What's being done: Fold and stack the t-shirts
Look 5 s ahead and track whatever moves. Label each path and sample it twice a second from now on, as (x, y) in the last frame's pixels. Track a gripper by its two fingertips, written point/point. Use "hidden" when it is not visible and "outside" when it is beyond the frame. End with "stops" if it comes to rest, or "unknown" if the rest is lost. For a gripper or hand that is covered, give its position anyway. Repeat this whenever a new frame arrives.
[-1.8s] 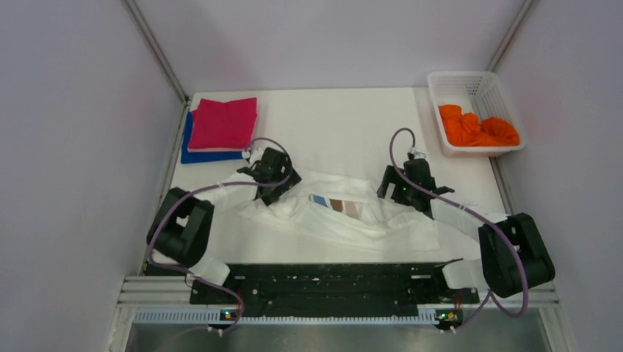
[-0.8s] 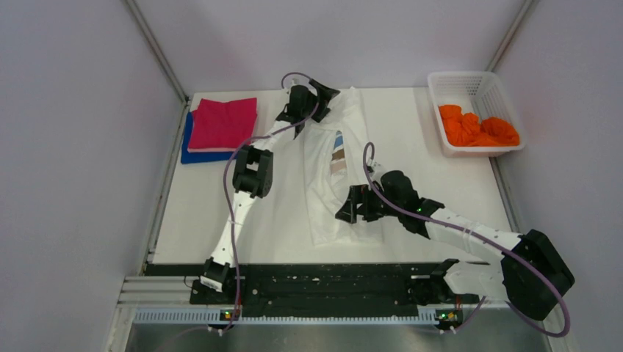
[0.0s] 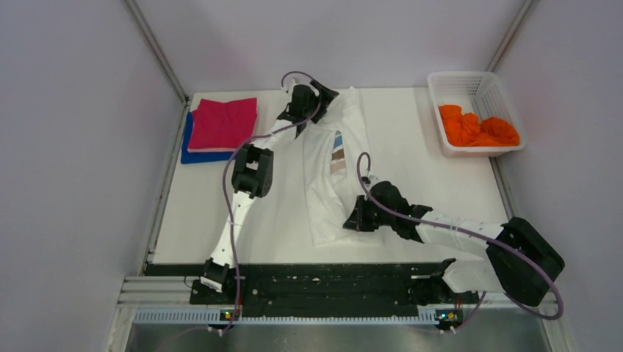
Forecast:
white t-shirt: (340, 171) (341, 171) (342, 171) (342, 170) (341, 171) (340, 168) (337, 160) (335, 151) stops
robot's left gripper: (325, 110)/(336, 94) (323, 111)/(336, 95) (324, 94)/(345, 82) (299, 234)/(325, 230) (321, 245)/(321, 245) (314, 253)/(314, 253) (312, 183)/(312, 183) (303, 157)/(303, 157) (299, 151)/(310, 147) (285, 173)/(309, 164) (297, 196)/(307, 191)
robot's right gripper: (344, 225)/(344, 225) (349, 239)/(359, 240) (357, 212)/(382, 214) (377, 225)/(395, 230) (378, 235)/(380, 236) (369, 247)/(369, 247) (361, 187)/(362, 187) (360, 151)/(361, 152) (359, 144)/(365, 147) (363, 156)/(384, 164) (364, 184)/(375, 189)

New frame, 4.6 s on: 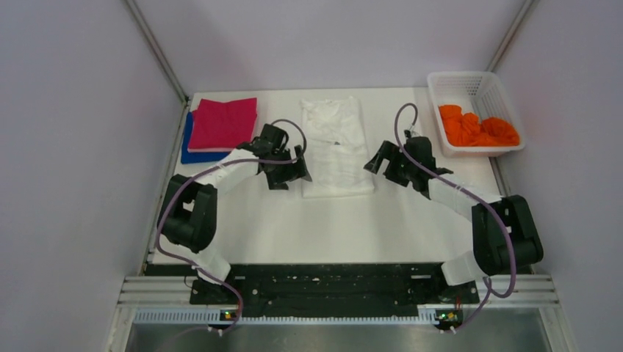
white t-shirt: (335, 149) (335, 149) (337, 150) (332, 184) (330, 180) (332, 174) (331, 165) (331, 163) (331, 163) (324, 155) (267, 121)
robot's left gripper: (288, 188)/(310, 179) (299, 196)/(307, 192) (308, 197)/(308, 197) (299, 231)/(299, 231) (295, 191)/(295, 191) (292, 149)/(292, 149) (295, 140)/(296, 140) (280, 153)/(301, 143) (296, 169)/(310, 162) (303, 152)/(303, 152) (256, 104)/(256, 104)
robot's right gripper: (365, 167)/(385, 175) (363, 184)/(374, 189) (368, 192)/(369, 192) (363, 225)/(363, 225) (365, 187)/(365, 187) (369, 148)/(369, 148) (362, 138)/(363, 138) (359, 134)/(380, 143) (376, 156)/(399, 166) (387, 164)/(411, 174) (392, 168)/(416, 177)

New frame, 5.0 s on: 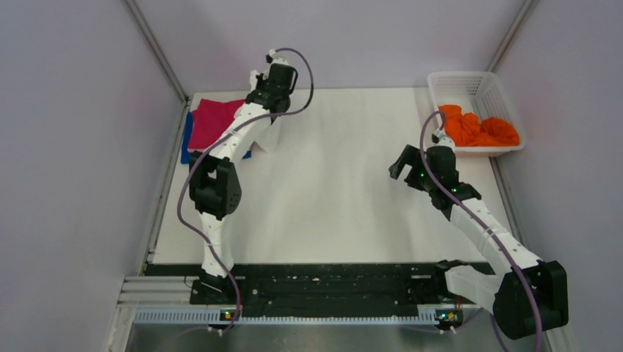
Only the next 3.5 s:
white t-shirt: (263, 119) (243, 109) (231, 111) (225, 112) (221, 114) stops
robot's left gripper: (253, 100)/(253, 100) (234, 84)/(234, 84) (199, 101)/(199, 101) (180, 106)/(203, 105) (185, 105)/(209, 95) (236, 120)/(254, 105) (244, 138)/(261, 123) (242, 160)/(264, 151)
robot's right gripper: (392, 168)/(417, 177) (393, 169)/(418, 179) (395, 172)/(421, 181) (395, 176)/(421, 186) (400, 171)/(426, 182) (400, 178)/(425, 189) (398, 180)/(423, 191) (403, 180)/(428, 190)

